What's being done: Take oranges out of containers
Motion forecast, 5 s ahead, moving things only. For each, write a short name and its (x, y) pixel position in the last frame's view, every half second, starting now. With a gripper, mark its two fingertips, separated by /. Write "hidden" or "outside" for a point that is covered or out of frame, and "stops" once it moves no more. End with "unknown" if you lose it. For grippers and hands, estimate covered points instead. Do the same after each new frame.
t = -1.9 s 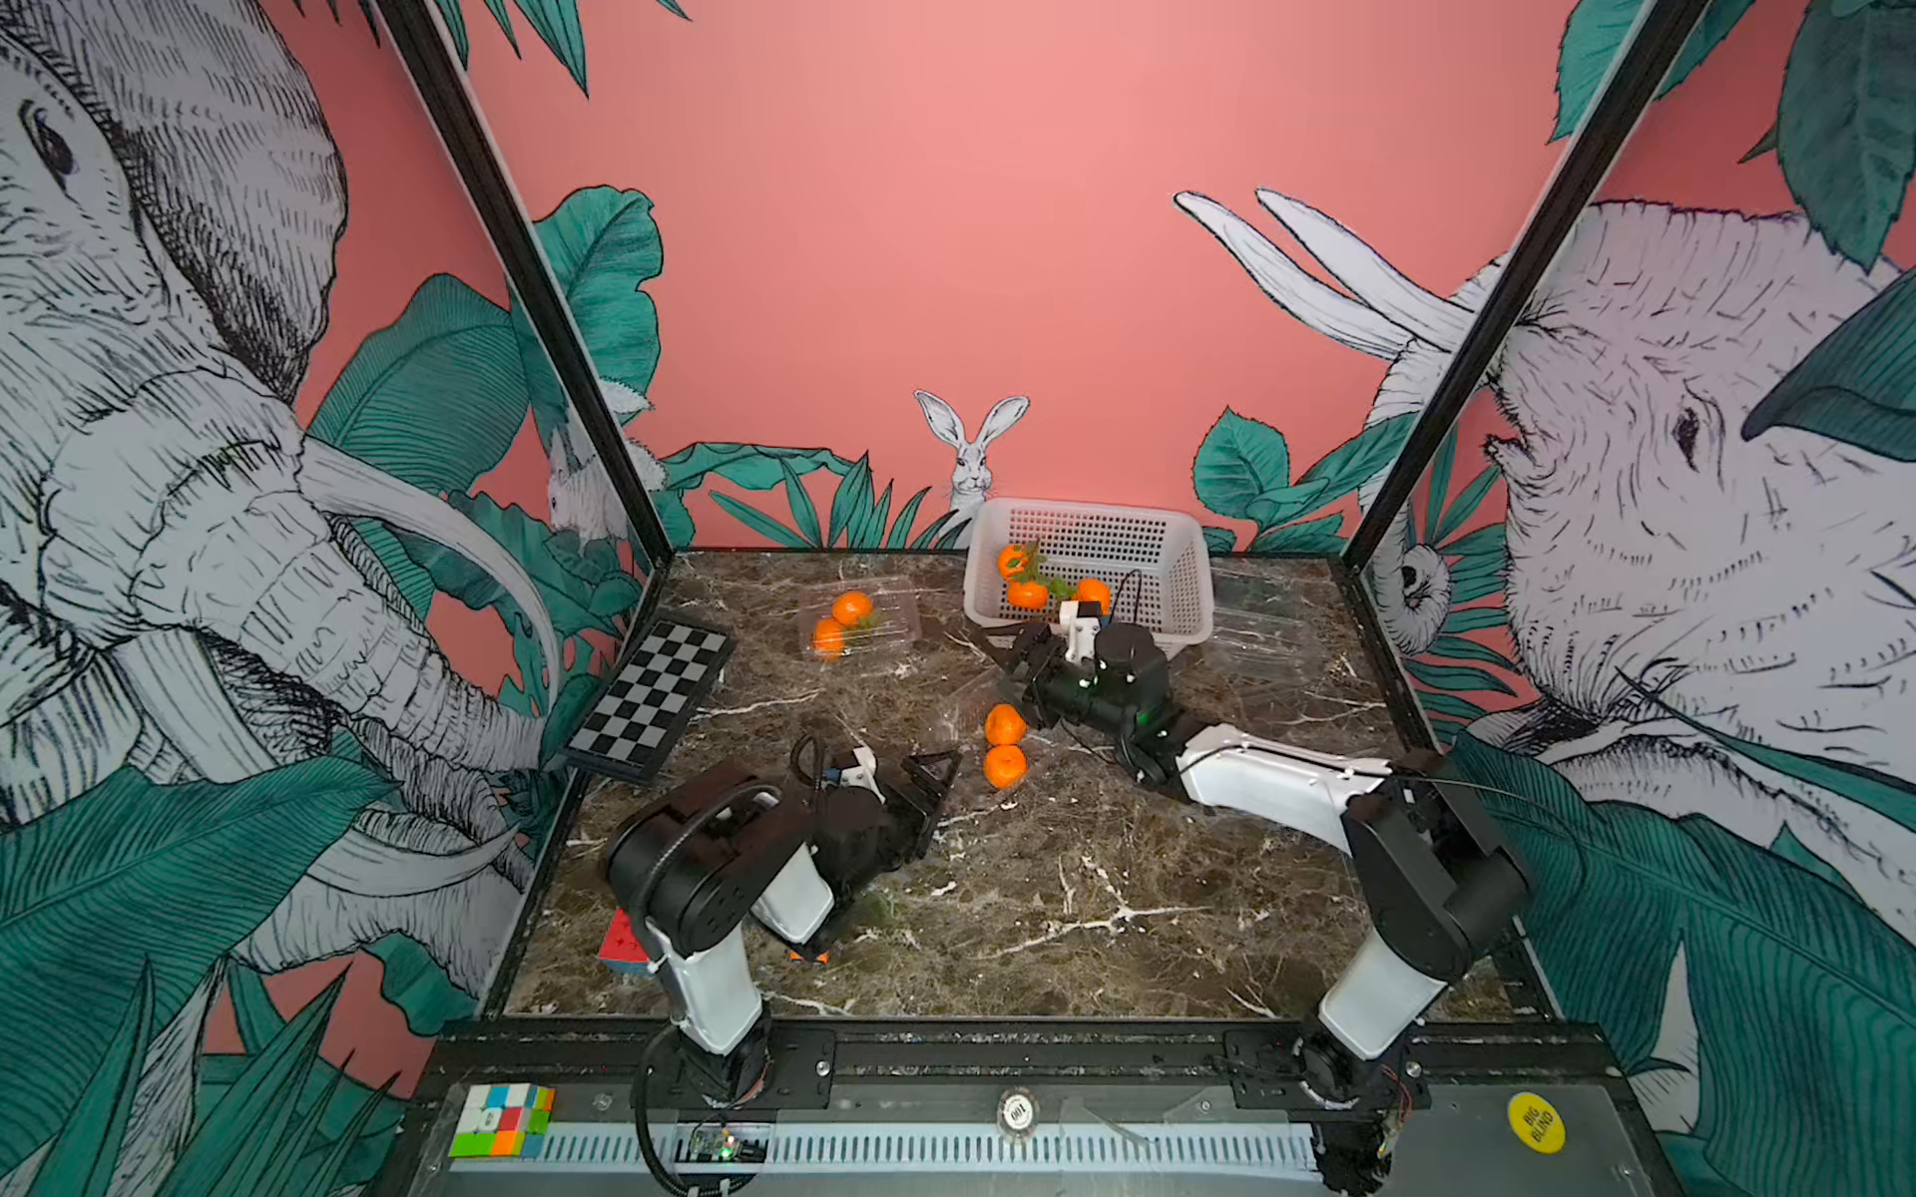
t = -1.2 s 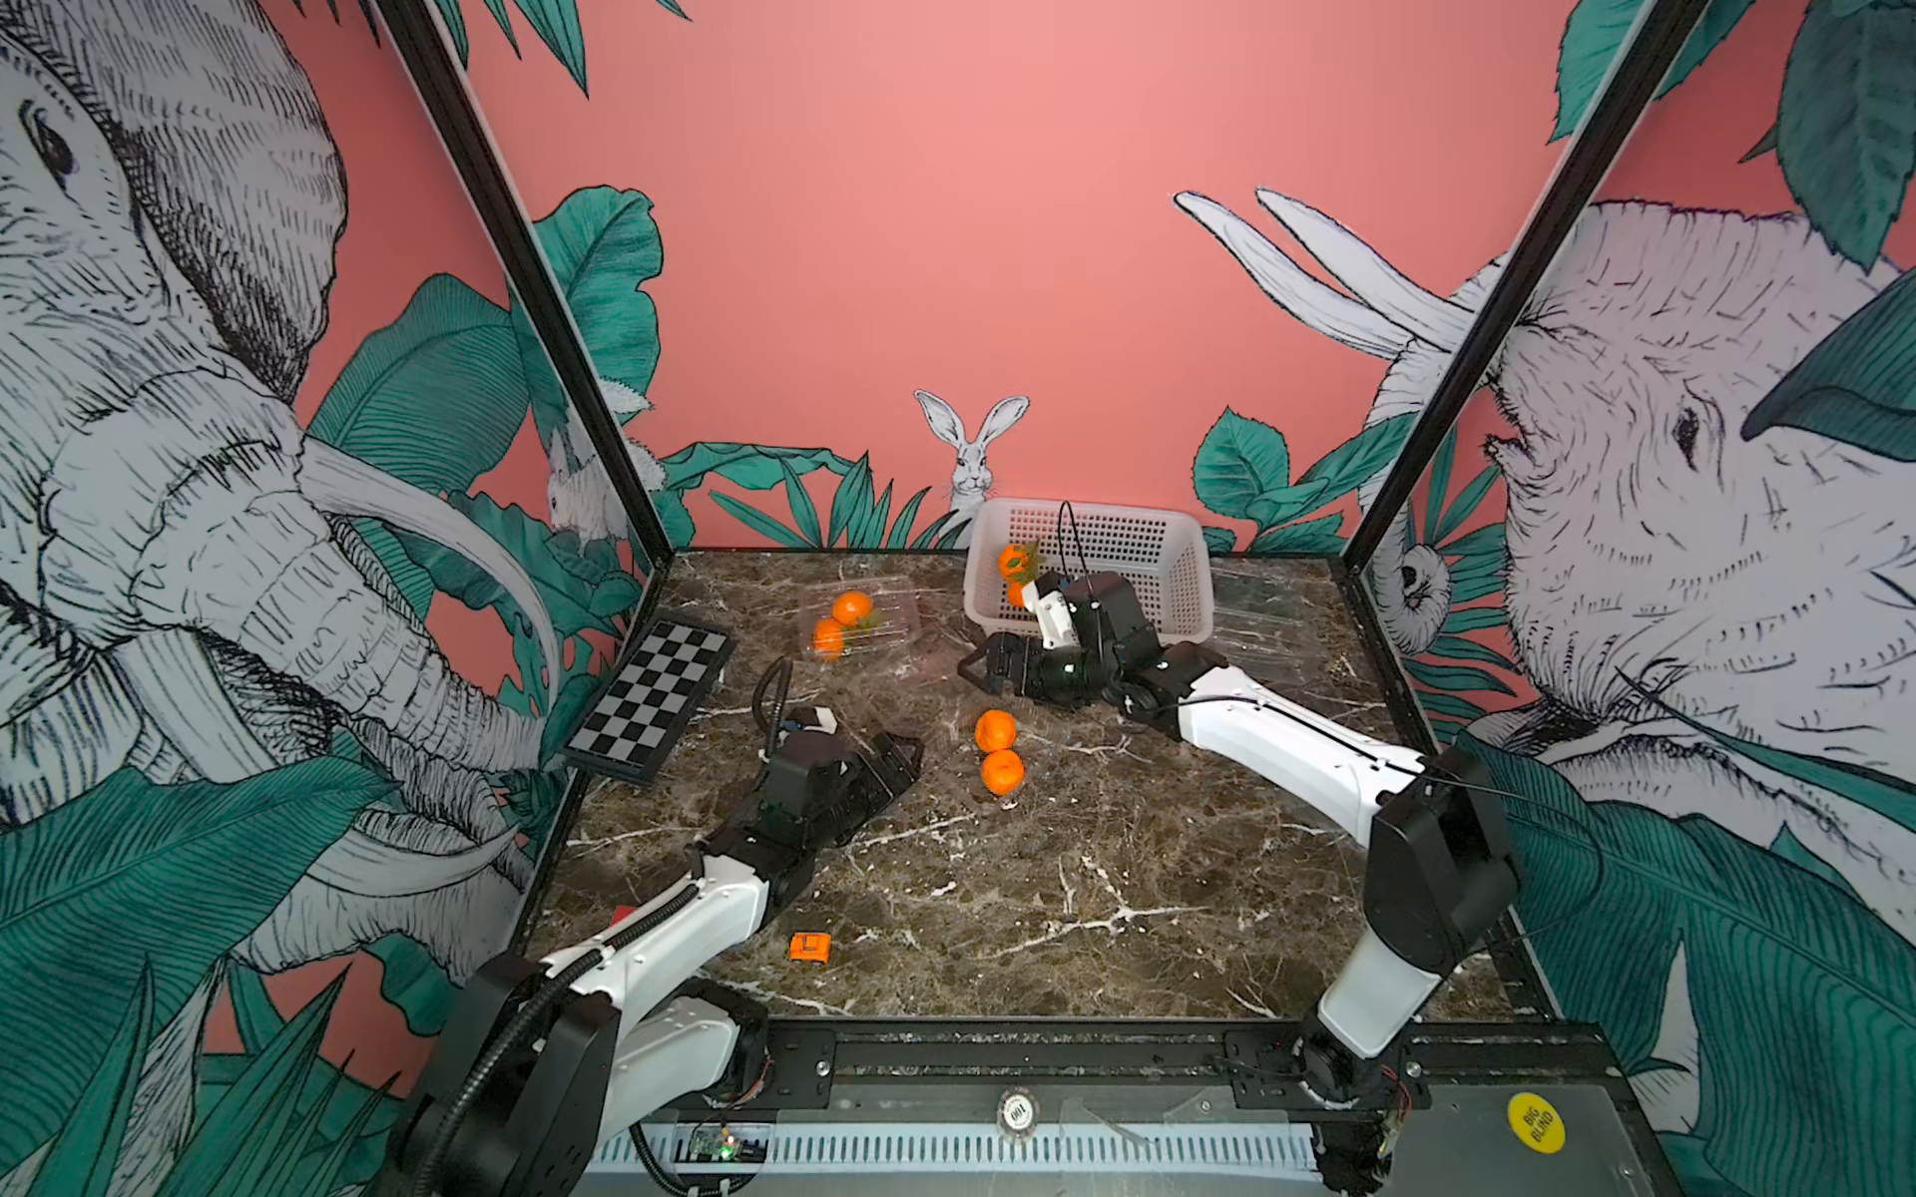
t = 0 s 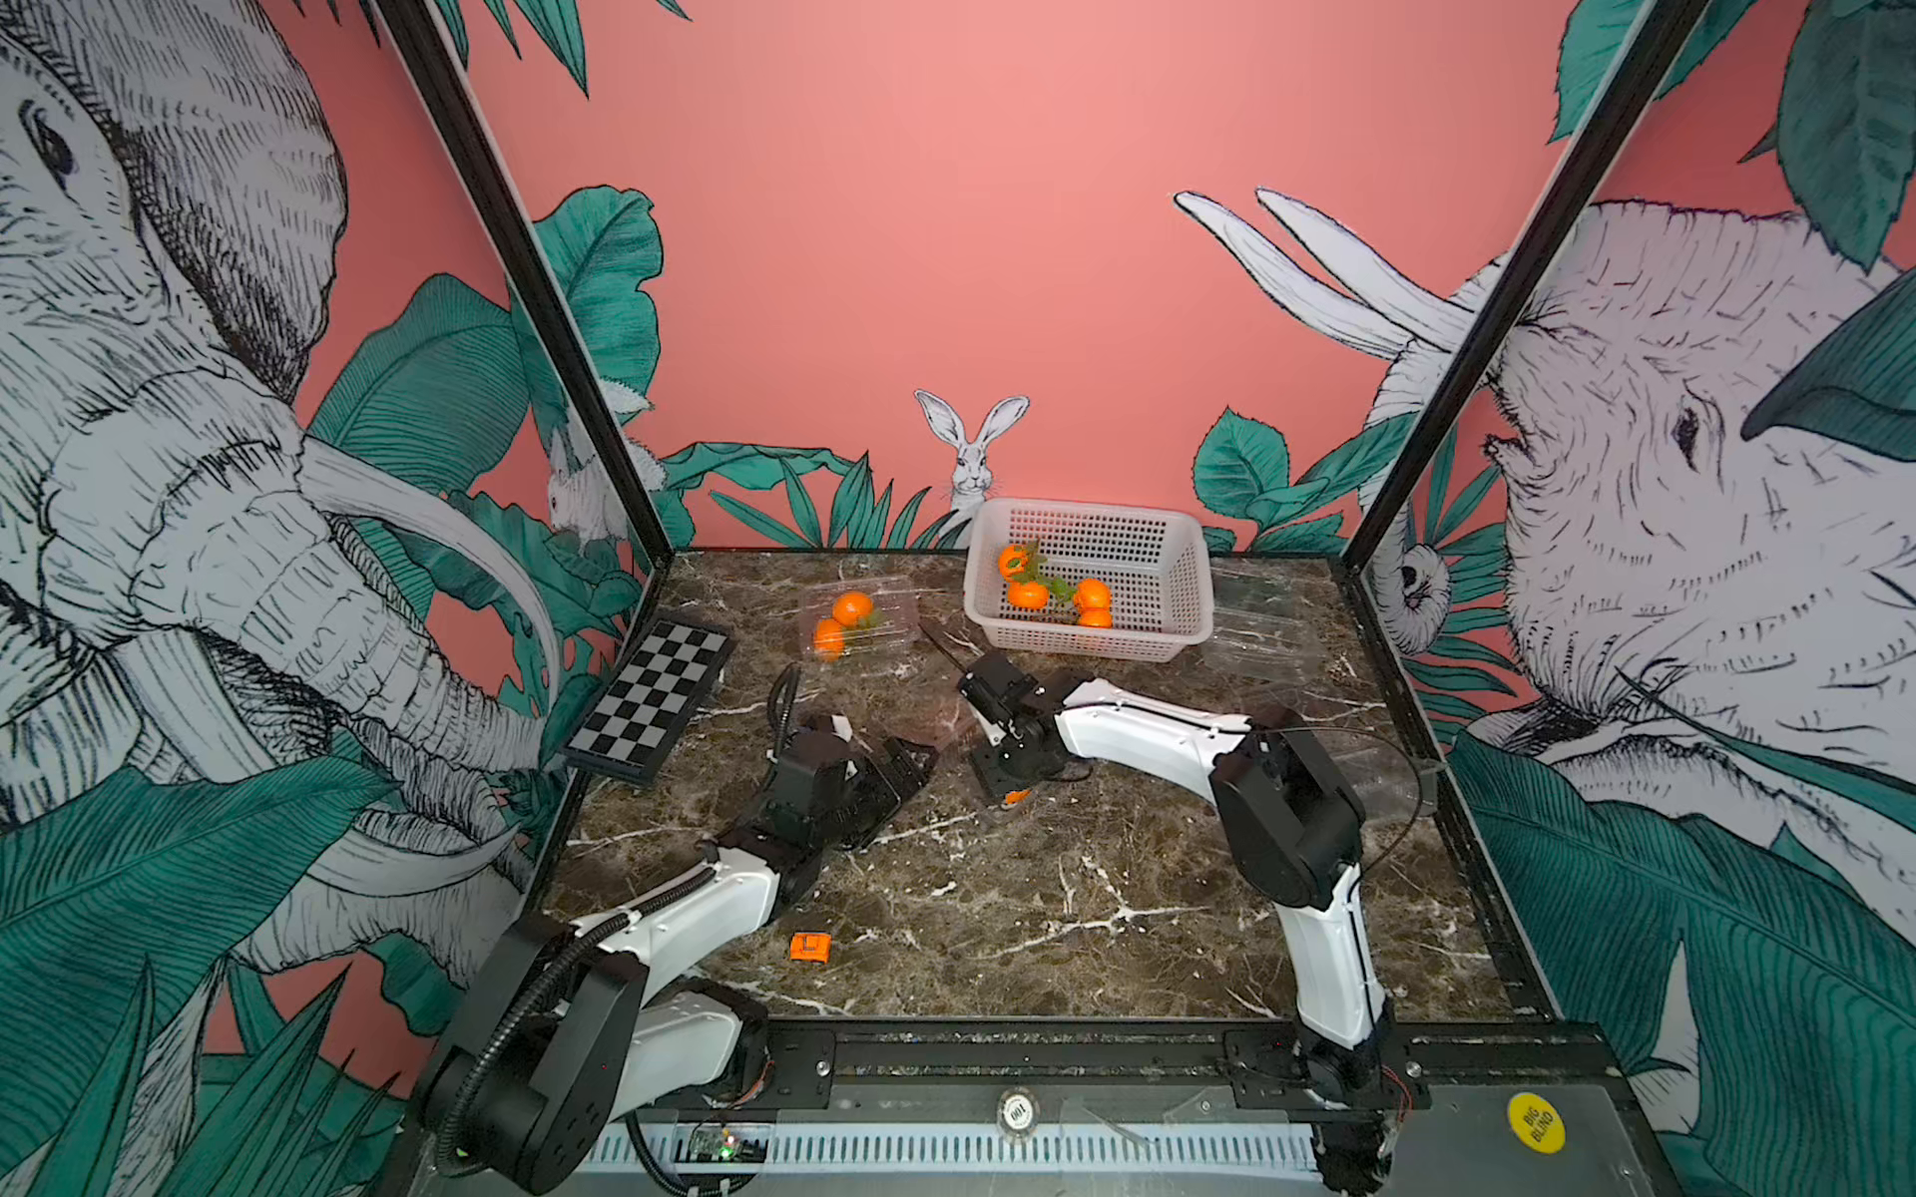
orange: (1012, 784) (1015, 766) (1114, 590) (1134, 609) (1148, 627) (1153, 632) (1156, 634) (1156, 634) hidden (1159, 631) (1159, 631)
orange: hidden hidden (1015, 742) (1015, 742) (1015, 743) (1015, 744) (1015, 745) hidden (1036, 685) (1111, 610) (1121, 605)
robot's left gripper: (895, 796)/(935, 753) (899, 773)/(943, 735) (961, 679)/(1010, 650) (1006, 669)/(1058, 645) (952, 679)/(1006, 655) (905, 768)/(955, 738) (909, 784)/(953, 749) (913, 785)/(956, 749) (928, 739)/(973, 707) (1009, 663)/(1059, 636) (1021, 679)/(1071, 651)
robot's right gripper: (986, 787)/(1025, 768) (992, 762)/(1026, 747) (1088, 581)/(1123, 589) (1108, 600)/(1145, 611) (1081, 560)/(1148, 572) (990, 713)/(1049, 699) (994, 743)/(1046, 730) (1003, 743)/(1031, 737) (1027, 680)/(1053, 682) (1109, 576)/(1135, 588) (1113, 595)/(1148, 609)

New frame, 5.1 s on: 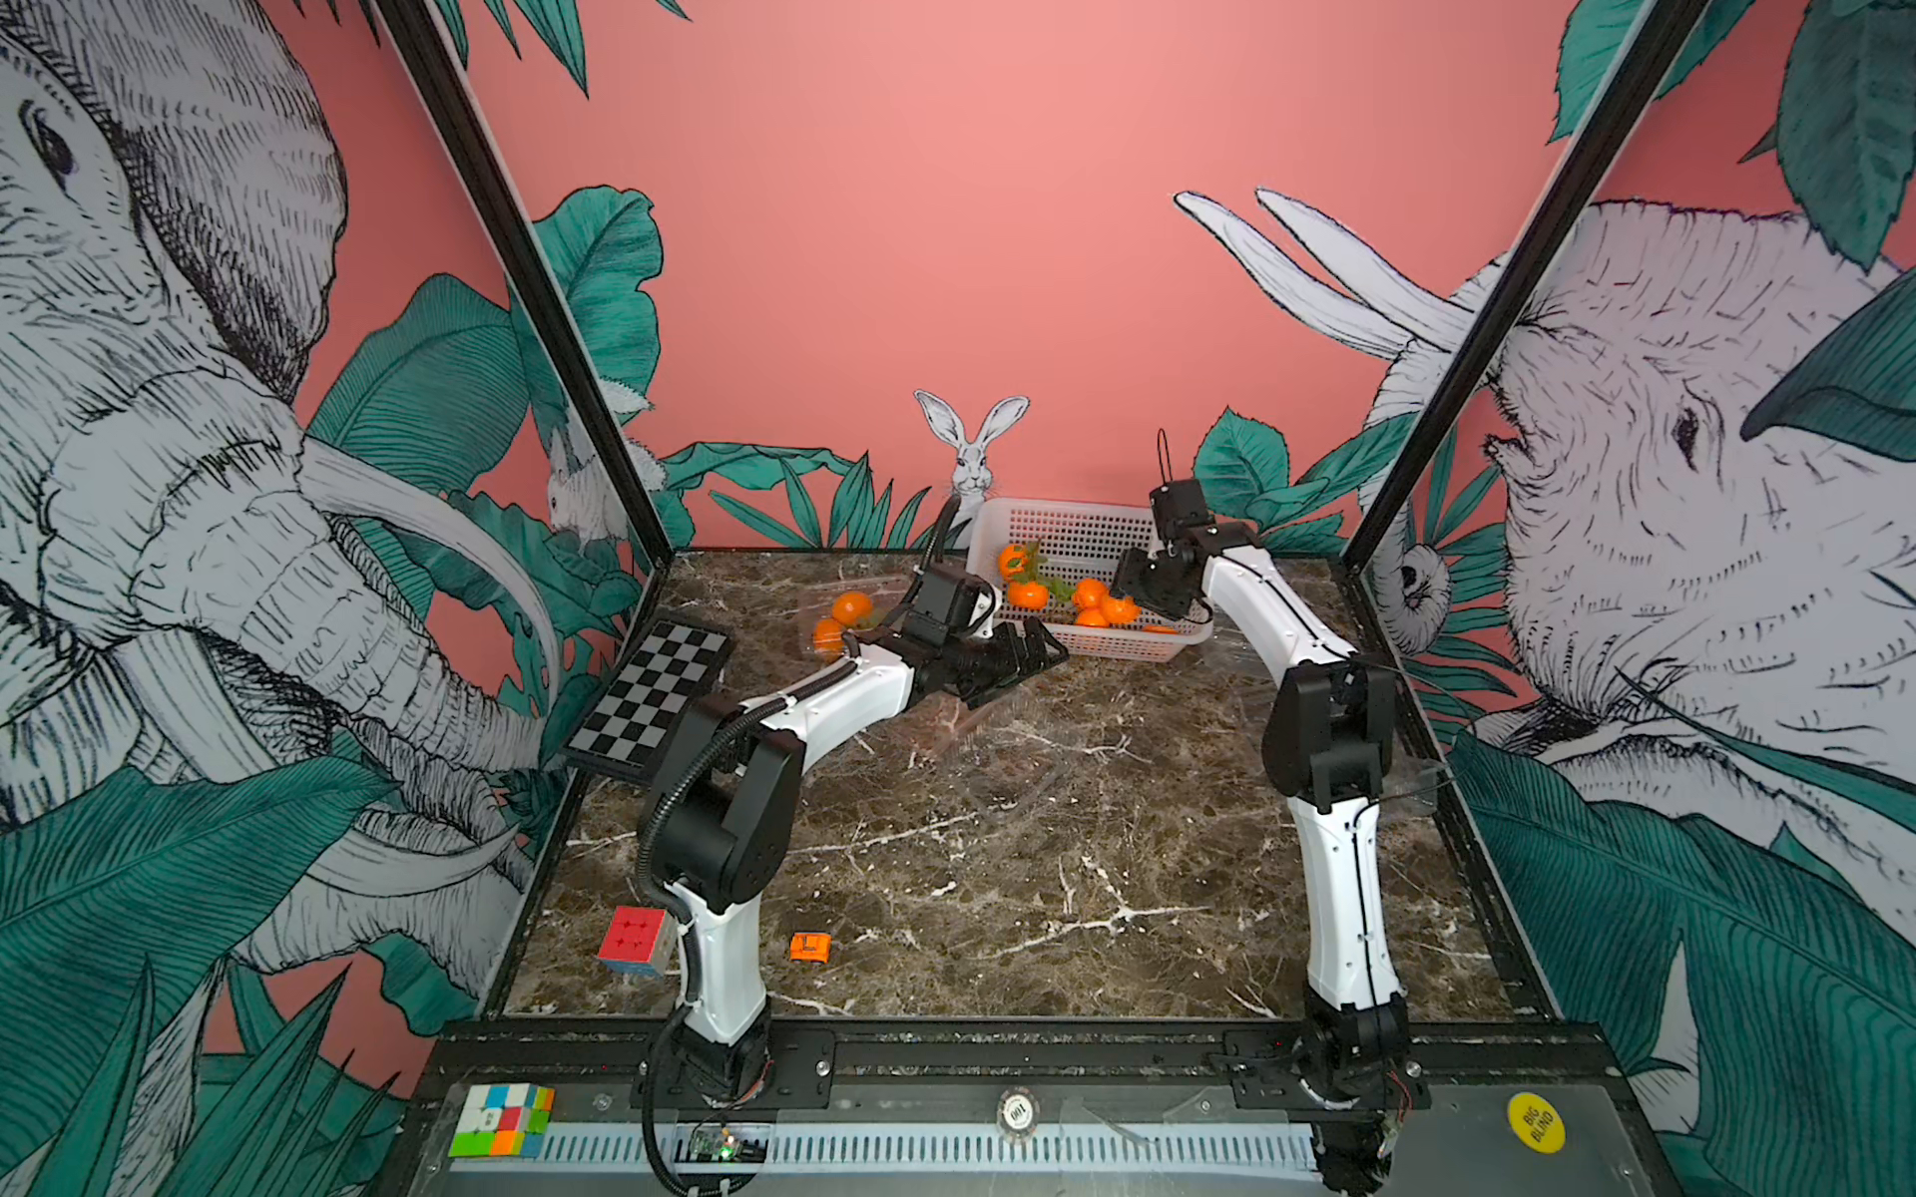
clear plastic clamshell: (982, 736) (982, 736) (984, 737) (995, 740) (1025, 751) (1107, 774) (1157, 781) stops
robot's left gripper: (1017, 683)/(1068, 655) (979, 664)/(1039, 636) (929, 770)/(983, 735) (938, 795)/(987, 757) (958, 782)/(1004, 745) (1043, 784)/(1093, 755) (1076, 769)/(1129, 744) (901, 691)/(961, 667) (801, 577)/(862, 558) (822, 544)/(880, 542) (862, 592)/(913, 599)
robot's right gripper: (1114, 587)/(1151, 603) (1118, 540)/(1174, 562) (1041, 706)/(1097, 700) (1042, 721)/(1076, 714) (1076, 741)/(1085, 739) (1171, 781)/(1180, 780) (1200, 761)/(1228, 762) (1065, 680)/(1136, 677) (965, 641)/(1028, 639) stops

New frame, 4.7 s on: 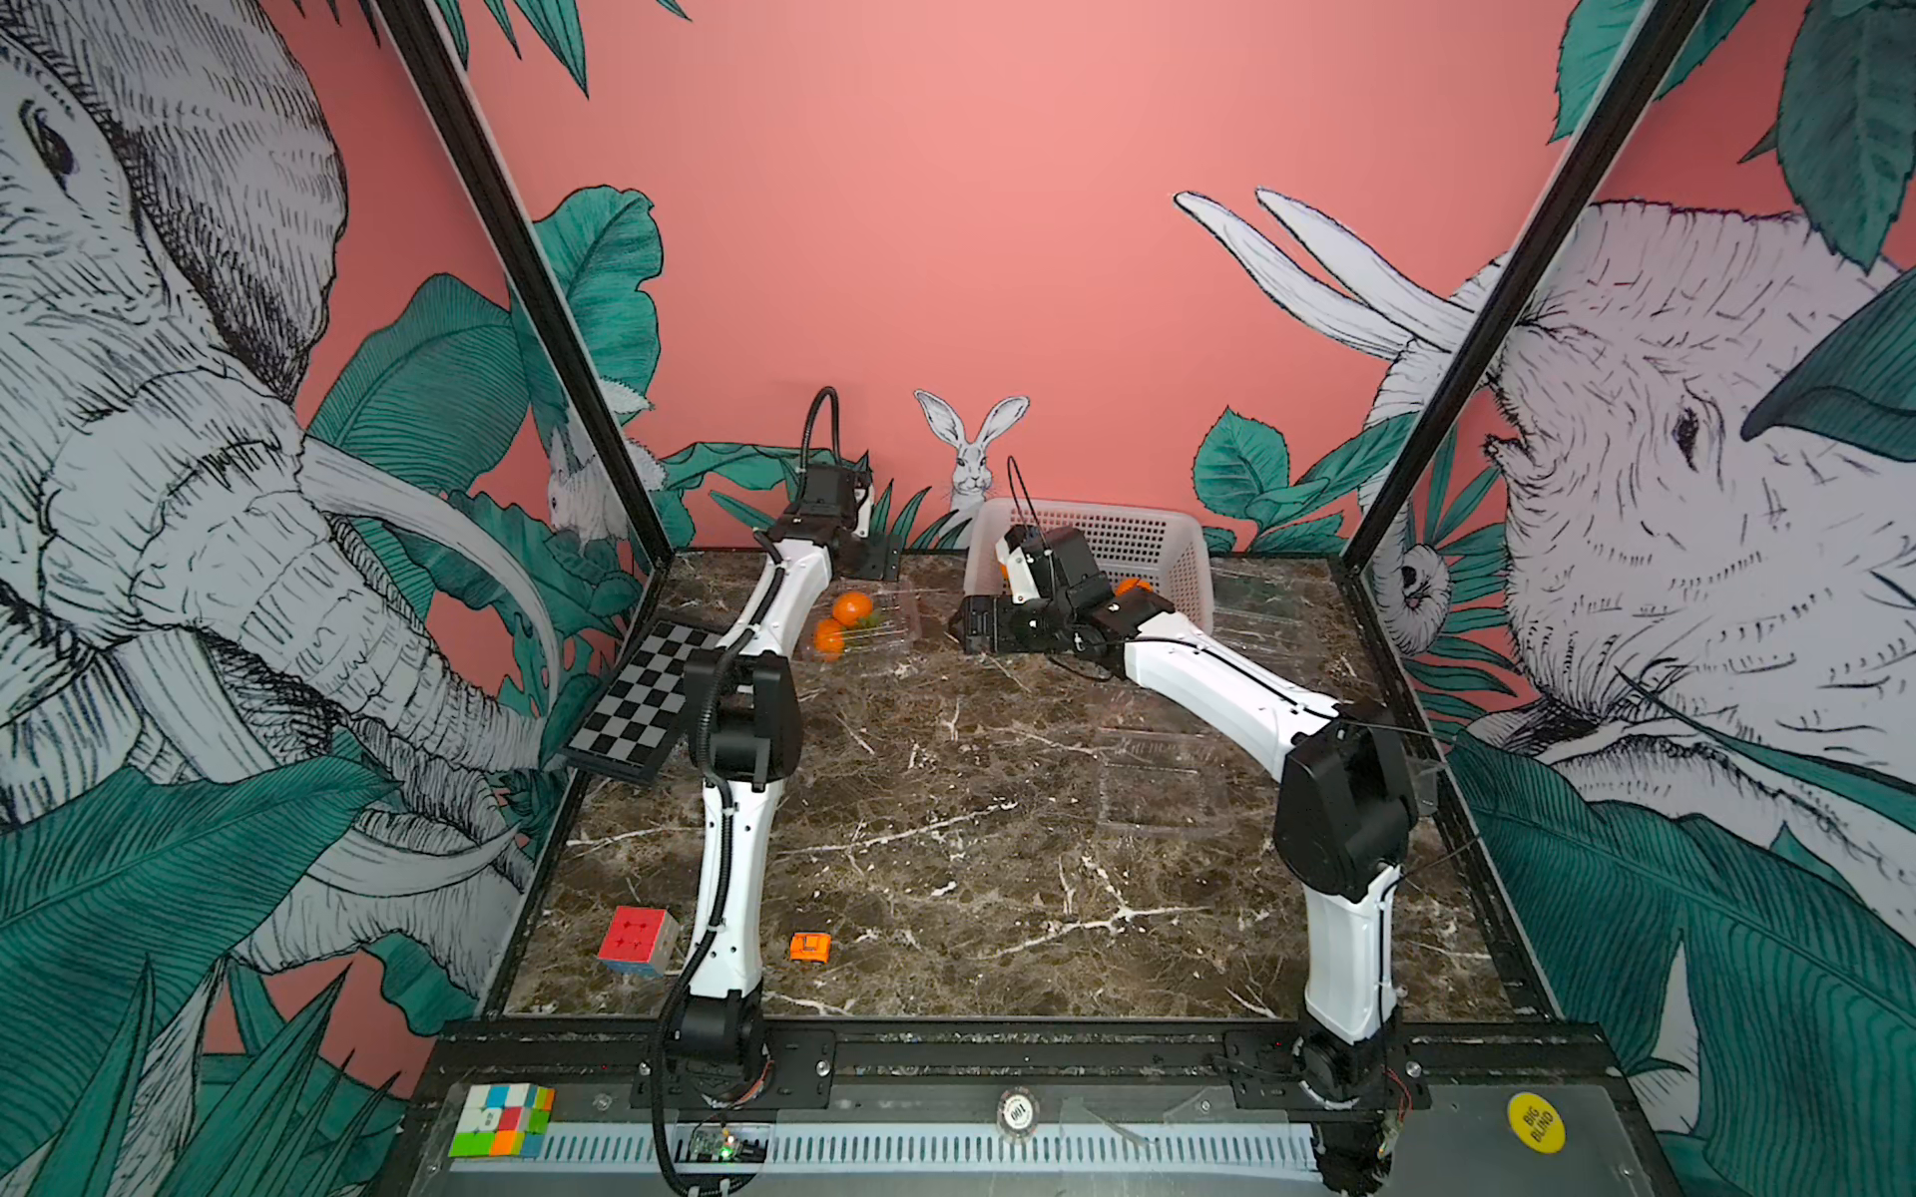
clear plastic clamshell: (862, 625) (853, 663) (847, 697) (847, 715) (859, 713) (897, 707) (949, 702) stops
orange with leaves: (853, 607) (848, 647) (847, 682) (850, 700) (865, 697) (904, 690) (951, 687) stops
orange: (829, 637) (820, 675) (813, 707) (811, 721) (827, 716) (868, 711) (918, 715) stops
robot's left gripper: (845, 556)/(899, 561) (856, 611)/(908, 616) (874, 657)/(932, 654) (730, 666)/(797, 637) (786, 706)/(834, 665) (848, 706)/(897, 671) (901, 733)/(952, 699) (924, 737)/(974, 705) (868, 734)/(922, 701) (864, 714)/(921, 684) (885, 715)/(941, 688)
robot's right gripper: (950, 625)/(1012, 625) (962, 630)/(1024, 630) (972, 662)/(1034, 664) (966, 659)/(1027, 663) (918, 687)/(978, 690) (917, 706)/(974, 717) (965, 704)/(1022, 717) (974, 718)/(1032, 730) (979, 718)/(1038, 729) (989, 691)/(1045, 707) (973, 688)/(1022, 703)

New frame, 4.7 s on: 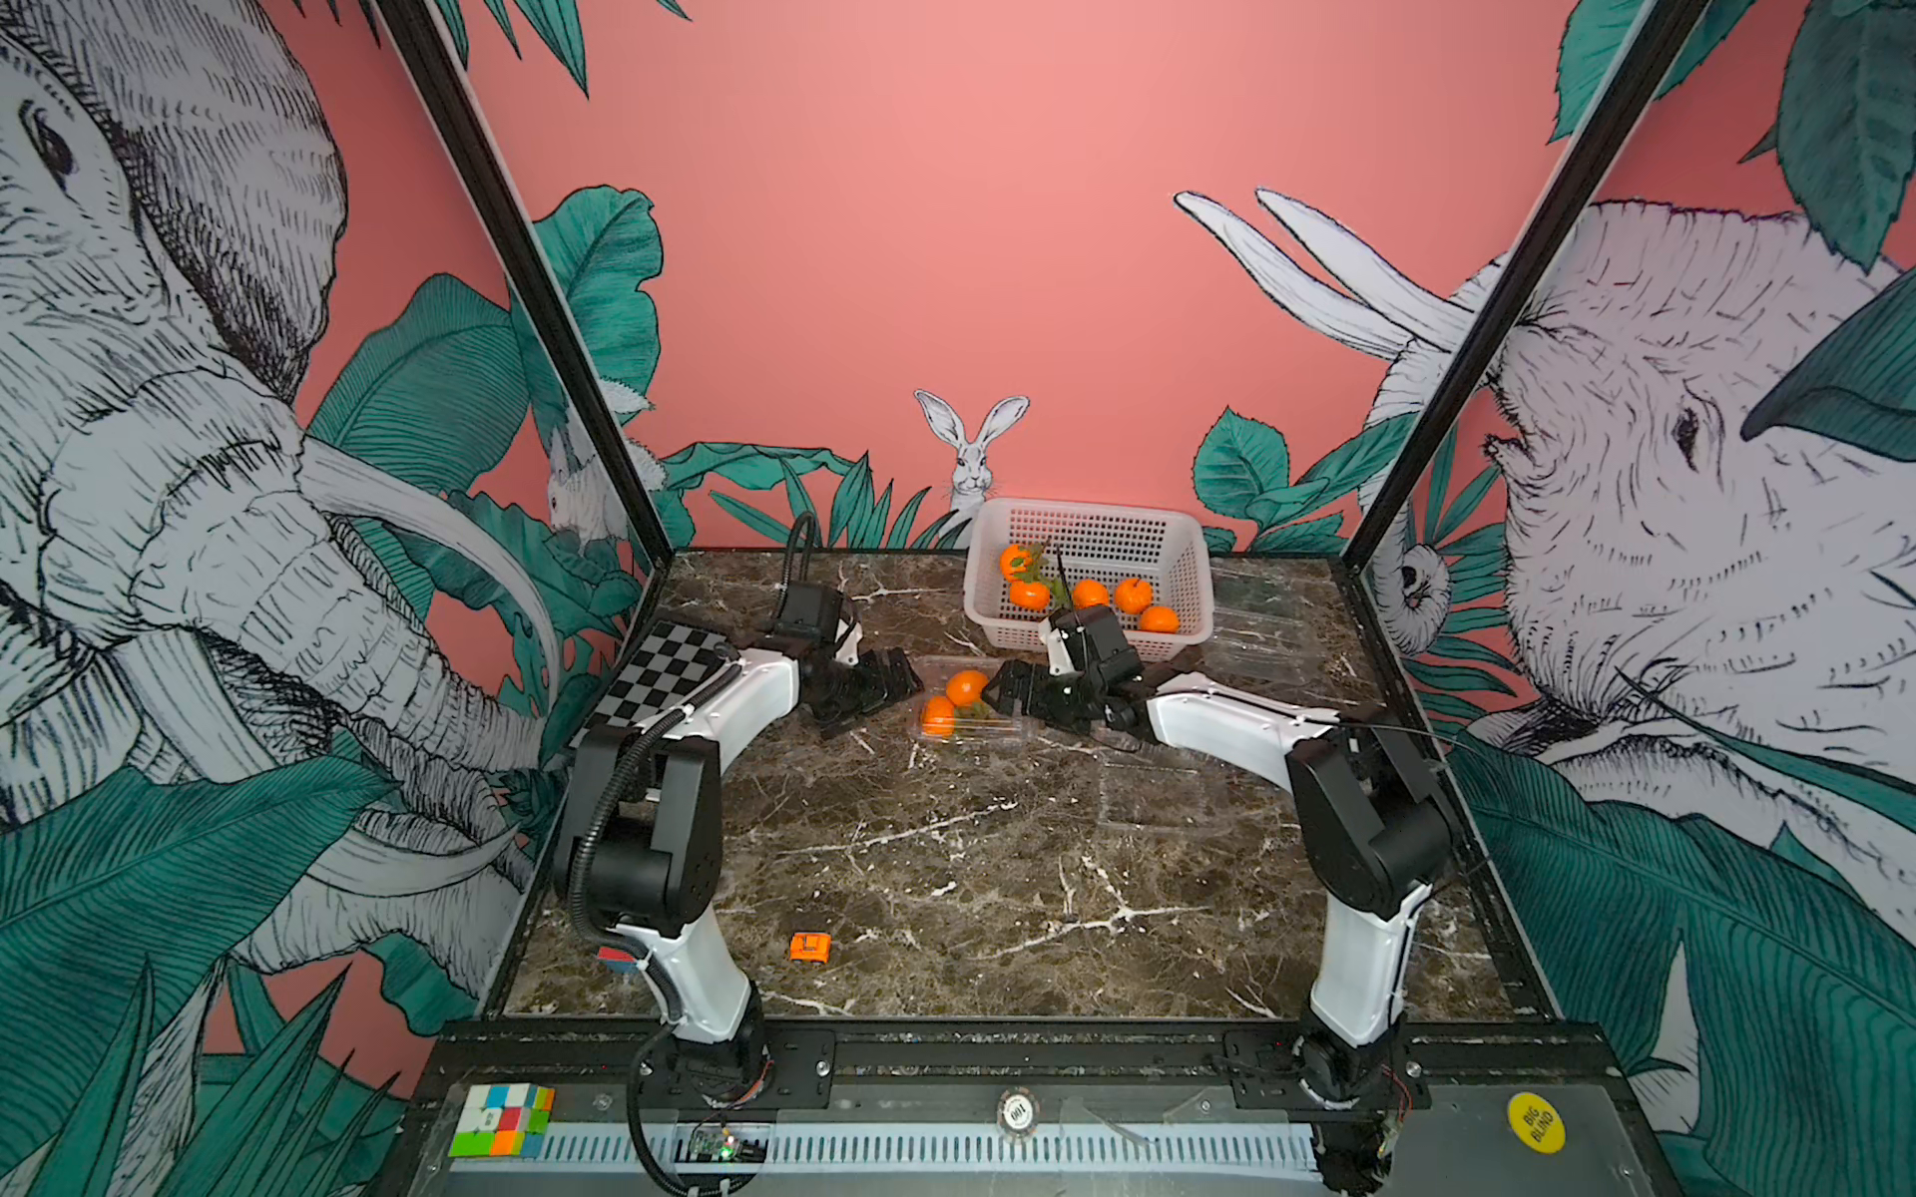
clear plastic clamshell: (967, 700) (956, 709) (945, 718) stops
orange with leaves: (967, 688) (956, 697) (945, 706) stops
orange: (937, 715) (925, 724) (913, 733) stops
robot's right gripper: (982, 694)/(1036, 711) (970, 691)/(1017, 705) (955, 726)/(1002, 738) (977, 707)/(1032, 725) (974, 704)/(1019, 728) (975, 694)/(1012, 721) (981, 697)/(1012, 724) (983, 702)/(1012, 728) (974, 703)/(1000, 728) (972, 690)/(994, 713) (998, 694)/(1020, 719)

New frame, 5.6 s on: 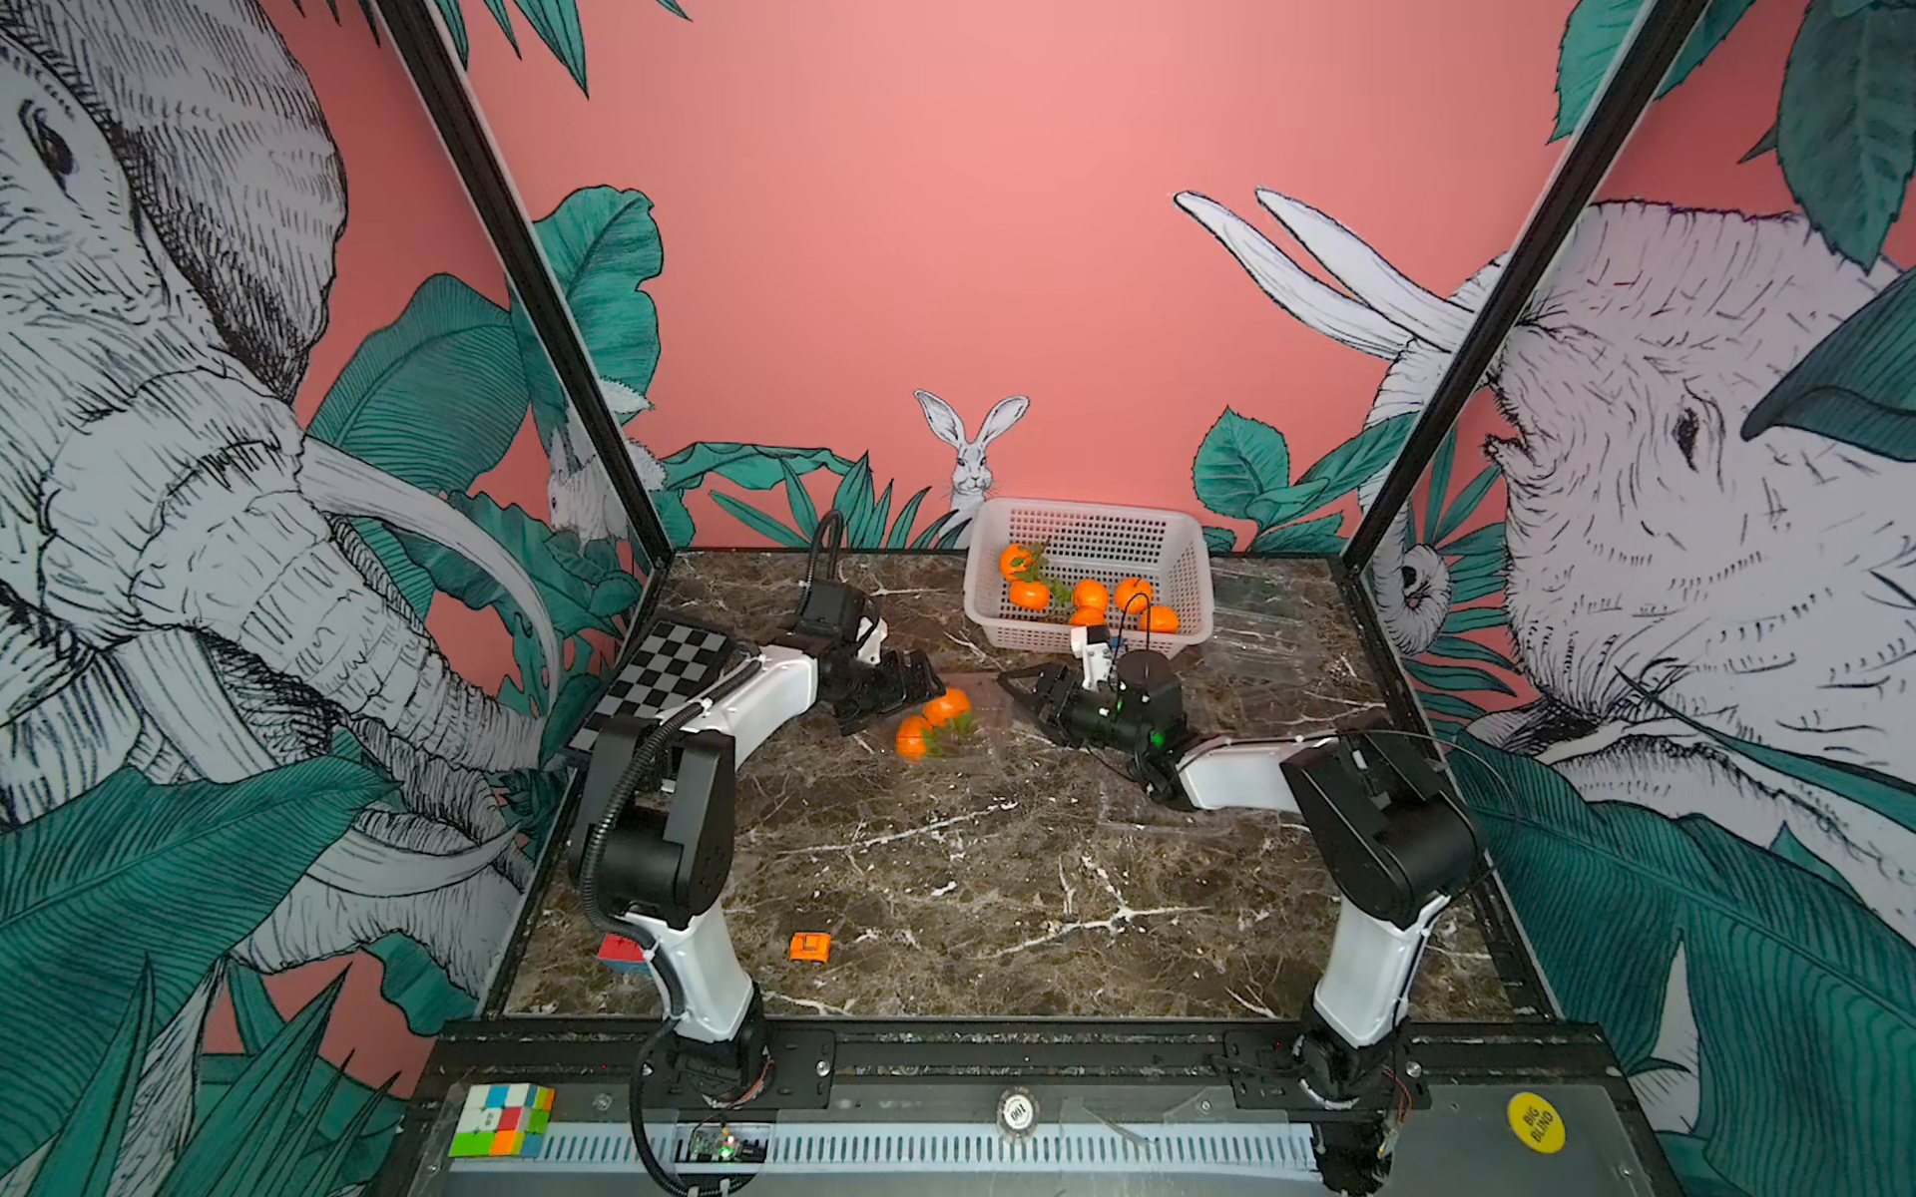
robot's right gripper: (999, 678)/(1014, 700) (1013, 693)/(1028, 715) (1013, 685)/(1026, 707) (1002, 685)/(1015, 707) (1008, 698)/(1023, 720) (1023, 721)/(1039, 744) (1016, 718)/(1032, 741) (1013, 713)/(1027, 737) (1006, 707)/(1018, 730) (997, 706)/(1008, 728) (988, 699)/(997, 722)

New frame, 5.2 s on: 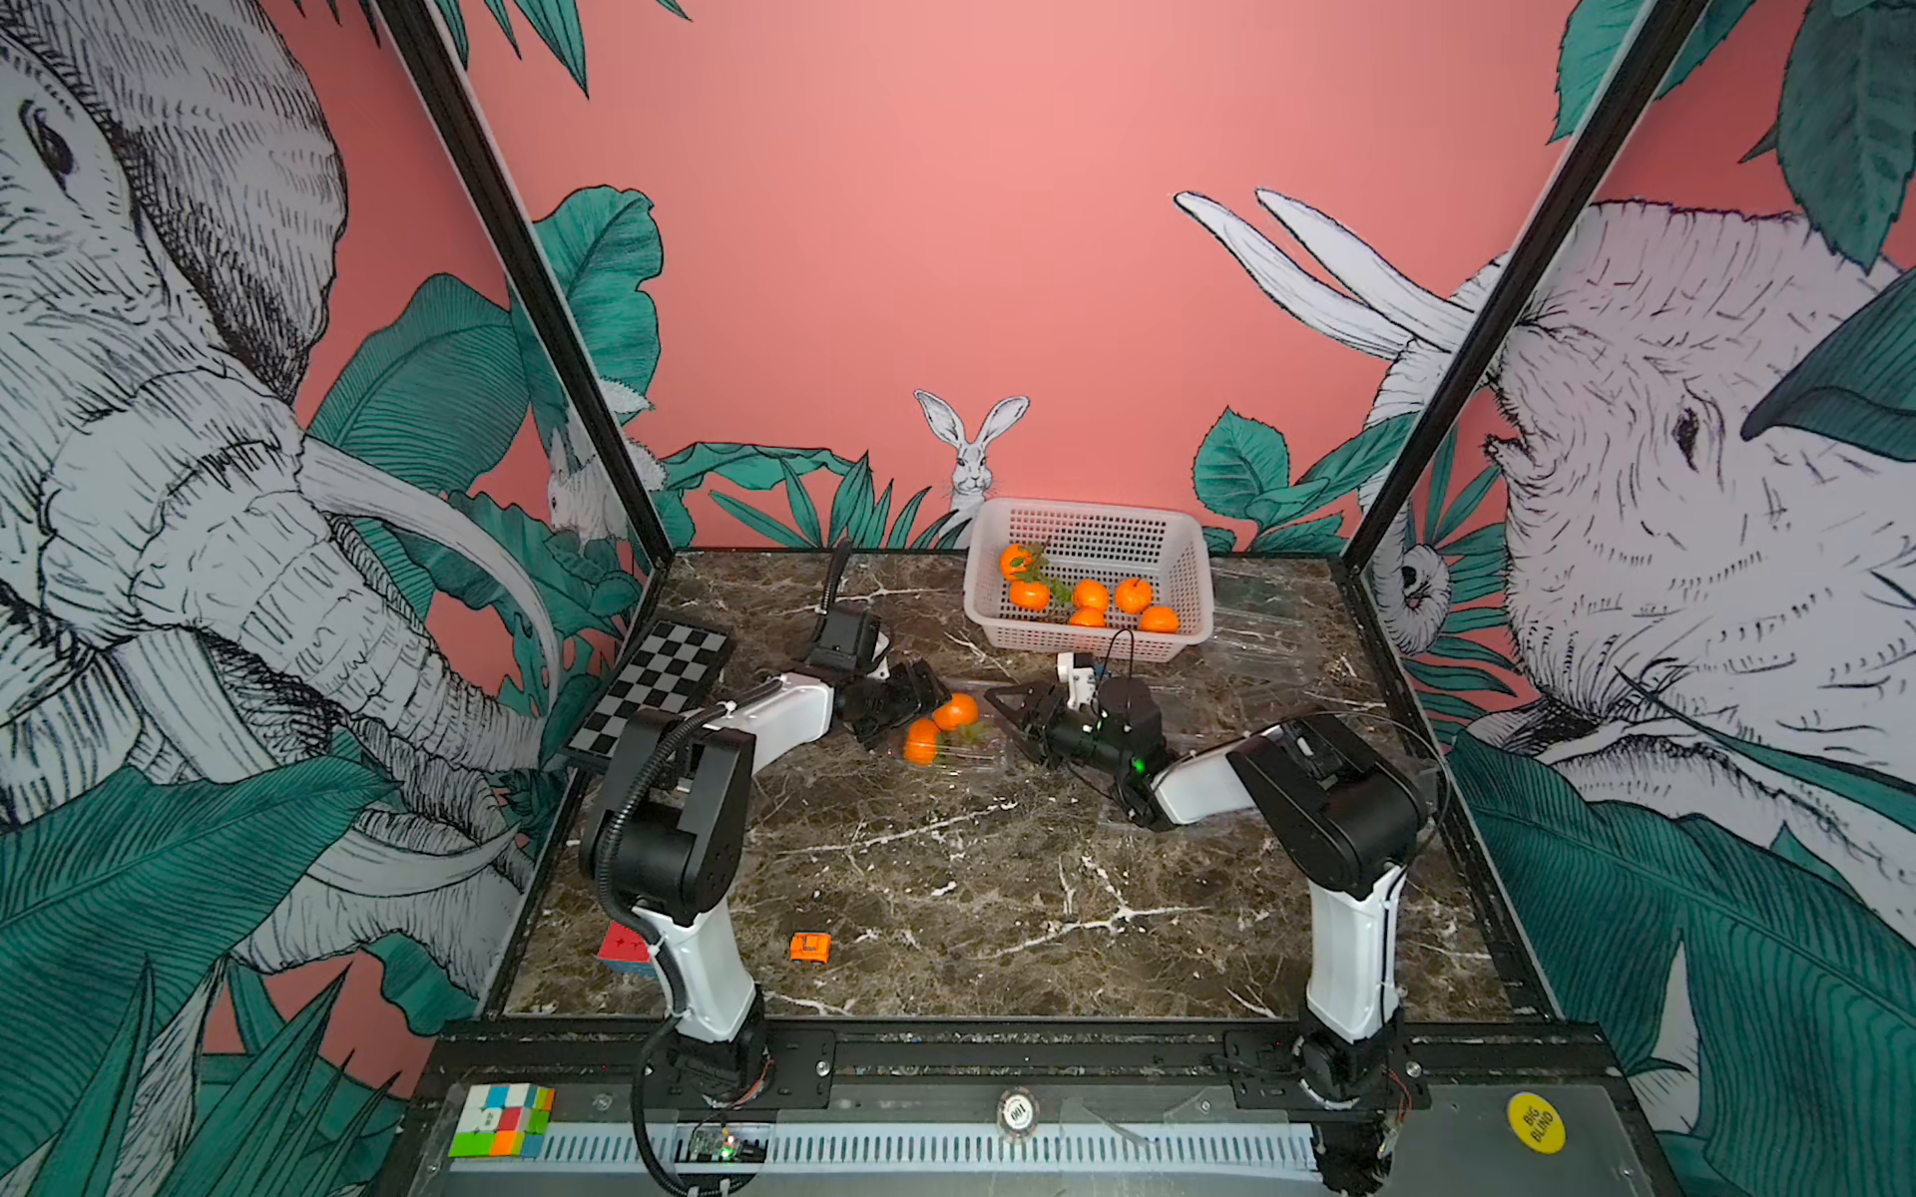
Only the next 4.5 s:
clear plastic clamshell: (955, 721) (959, 718) (957, 713) (949, 716) (938, 721) (928, 727) (936, 744) (940, 757) stops
orange with leaves: (955, 709) hidden hidden hidden hidden (943, 730) (958, 745) stops
orange: (919, 739) (935, 739) (941, 737) (936, 744) (933, 756) (931, 769) (952, 788) (964, 799) stops
robot's left gripper: (909, 727)/(954, 698) (921, 717)/(963, 685) (925, 720)/(966, 683) (894, 686)/(930, 639) (869, 714)/(904, 664) (832, 712)/(870, 661) (820, 683)/(860, 634) (878, 711)/(911, 661) (898, 758)/(924, 702) (901, 748)/(924, 692)
robot's right gripper: (983, 695)/(991, 719) (954, 694)/(959, 718) (947, 696)/(951, 718) (948, 702)/(955, 728) (955, 659)/(967, 693) (960, 641)/(981, 681) (958, 608)/(983, 643) (982, 721)/(1020, 726) (968, 768)/(1012, 761) (949, 758)/(996, 753)

